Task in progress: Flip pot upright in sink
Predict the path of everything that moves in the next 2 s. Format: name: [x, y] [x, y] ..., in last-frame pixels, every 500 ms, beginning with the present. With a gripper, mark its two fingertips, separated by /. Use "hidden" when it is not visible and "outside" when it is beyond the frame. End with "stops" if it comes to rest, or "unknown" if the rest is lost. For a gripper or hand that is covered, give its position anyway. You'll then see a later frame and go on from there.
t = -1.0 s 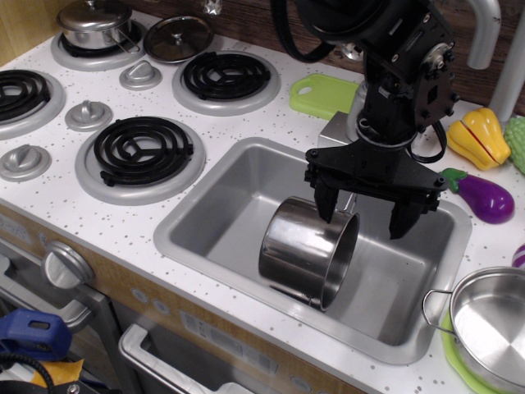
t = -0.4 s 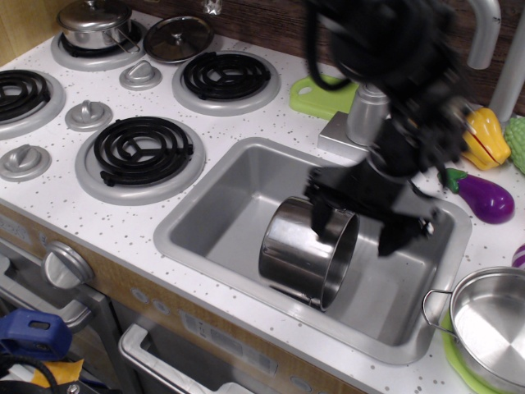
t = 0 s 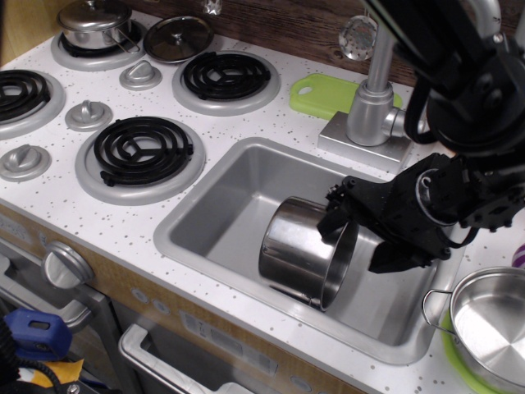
black robot gripper: [322, 235]/[370, 270] [300, 225]/[342, 265] [276, 221]/[318, 252] [272, 226]/[301, 241] [270, 229]/[288, 235]

